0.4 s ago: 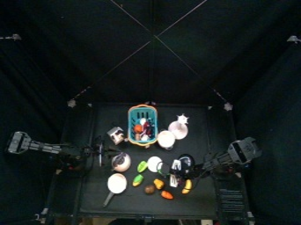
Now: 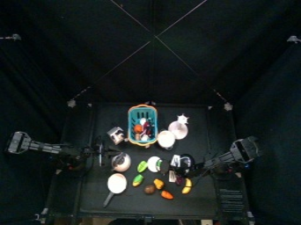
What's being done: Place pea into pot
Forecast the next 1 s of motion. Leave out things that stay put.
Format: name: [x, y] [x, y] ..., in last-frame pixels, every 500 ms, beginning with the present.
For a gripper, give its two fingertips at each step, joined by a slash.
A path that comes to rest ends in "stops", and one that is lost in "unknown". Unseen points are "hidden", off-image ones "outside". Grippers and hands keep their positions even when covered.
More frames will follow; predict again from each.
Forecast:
green pea pod: [159, 165] [161, 141] [163, 135]
right gripper: [159, 163]/[158, 167] [162, 139]/[159, 143] [163, 133]/[161, 136]

